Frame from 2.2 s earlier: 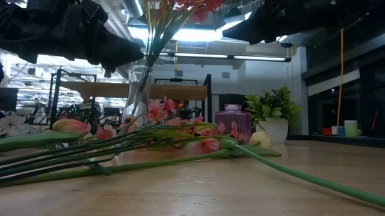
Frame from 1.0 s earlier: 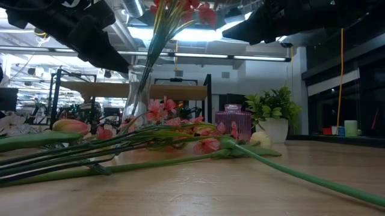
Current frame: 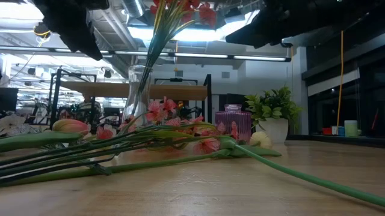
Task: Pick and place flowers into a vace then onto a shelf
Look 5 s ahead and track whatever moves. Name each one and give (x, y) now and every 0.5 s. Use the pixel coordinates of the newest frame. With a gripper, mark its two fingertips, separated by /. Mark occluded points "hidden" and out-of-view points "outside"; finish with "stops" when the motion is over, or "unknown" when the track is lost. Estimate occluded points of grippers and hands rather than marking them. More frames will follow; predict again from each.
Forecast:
peach-pink tulip: (33, 138) (33, 138) (33, 138) (33, 138) (33, 138) (33, 138) (33, 138) (37, 139) (41, 139) (42, 85) (55, 19)
robot's left gripper: (100, 59)/(100, 59) (72, 55)/(72, 55) (40, 54)/(40, 54) (8, 73)/(7, 71) outside outside outside outside outside outside (41, 27)/(40, 26)
robot's right gripper: (228, 35)/(228, 35) (231, 38)/(231, 38) (233, 43)/(233, 43) (234, 45)/(234, 45) (234, 46)/(234, 46) (234, 45)/(234, 46) (234, 45)/(234, 45) (234, 45)/(234, 45) (234, 41)/(234, 42) stops

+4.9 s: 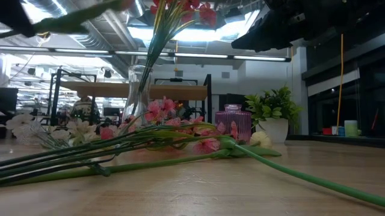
peach-pink tulip: (57, 22) (48, 10) (53, 17) (91, 16) (128, 15) (132, 13) (132, 7) (135, 8) (139, 18) (142, 30) (142, 43)
robot's left gripper: (32, 34)/(32, 34) (50, 14)/(50, 14) (73, 5)/(73, 5) outside outside outside outside outside outside (150, 22)/(150, 22) (150, 37)/(150, 36)
robot's right gripper: (234, 41)/(234, 41) (234, 41)/(234, 41) (232, 41)/(232, 41) (229, 34)/(229, 34) (230, 33)/(230, 33) (231, 27)/(231, 27) (231, 27)/(231, 27) (231, 26)/(230, 27) (231, 28)/(231, 28) stops

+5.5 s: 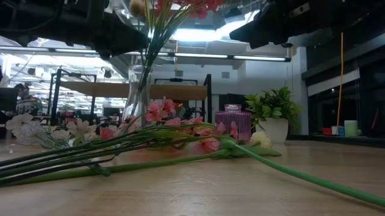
peach-pink tulip: (143, 55) (135, 57) (130, 57) (126, 56) stops
robot's left gripper: (149, 44)/(150, 40) (142, 46)/(145, 42) (136, 47)/(140, 44) (123, 34)/(125, 29) (111, 42)/(113, 38) (102, 33)/(100, 25) (95, 41)/(91, 36) (89, 56)/(88, 56) (100, 43)/(99, 43) (102, 58)/(102, 58) (107, 64)/(107, 64)
robot's right gripper: (232, 31)/(232, 31) (234, 35)/(234, 35) (234, 36)/(234, 36) (234, 37)/(234, 37) (235, 37)/(234, 37) (235, 37)/(234, 37) (233, 33)/(233, 33) (232, 34)/(232, 34) (245, 30)/(245, 30) (255, 23)/(255, 23) (255, 10)/(255, 10)

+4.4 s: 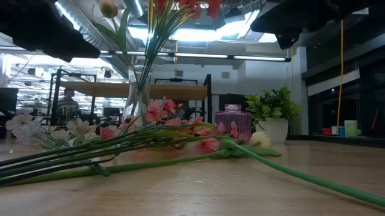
robot's left gripper: (99, 55)/(99, 55) (107, 64)/(107, 64) (105, 68)/(105, 68) stops
robot's right gripper: (254, 21)/(254, 21) (254, 11)/(254, 11) (255, 29)/(255, 29) (233, 23)/(231, 26) (245, 46)/(239, 51) (255, 70)/(246, 72) (243, 87)/(234, 89) (239, 118)/(235, 120) (236, 119)/(241, 124) (241, 131)/(246, 134) (236, 134)/(242, 137)

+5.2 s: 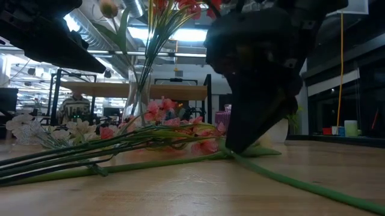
red tulip: (255, 167) (247, 167) (239, 166) (233, 166) (231, 166) (236, 166) (258, 159) (279, 152) (282, 98) (289, 86) (294, 97)
pink blossom bunch: (128, 141) (125, 140) (123, 140) (122, 139) (121, 139) (120, 139) (120, 141) (134, 148) (158, 143) (202, 142) (204, 143)
cream tulip: (162, 161) (160, 162) (158, 162) (156, 162) (155, 162) (153, 162) (156, 162) (176, 161) (196, 158) stops
white blossom bunch: (59, 141) (57, 141) (56, 141) (55, 141) (55, 141) (55, 141) (55, 141) (65, 142) (73, 143) stops
robot's right gripper: (234, 149)/(240, 151) (227, 149)/(234, 152) (225, 149)/(233, 151) (215, 143)/(231, 151) (207, 144)/(227, 154) (222, 169)/(239, 173) (242, 173)/(248, 173) (271, 155)/(272, 155) (282, 101)/(283, 101) (280, 67)/(280, 67) (312, 102)/(312, 102)

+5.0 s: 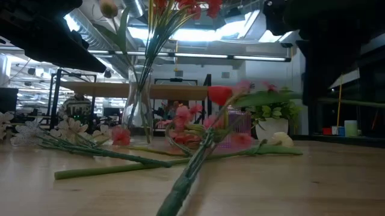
red tulip: (294, 97) (319, 104) (326, 75) (310, 59) (301, 53) (295, 48) (301, 83) (309, 114) (307, 95) (303, 65) (300, 34)
pink blossom bunch: (204, 143) (230, 142) (268, 129) (270, 118) (266, 112) (264, 110) (261, 123) (260, 128) stops
robot's right gripper: (312, 102)/(312, 102) (379, 105)/(379, 105) (376, 62)/(376, 62) (334, 57)/(334, 57) (308, 46)/(308, 46) (300, 49)/(300, 49) (308, 87)/(308, 87) (325, 117)/(325, 117) (349, 119)/(349, 119) (309, 69)/(309, 69) (296, 31)/(296, 31)

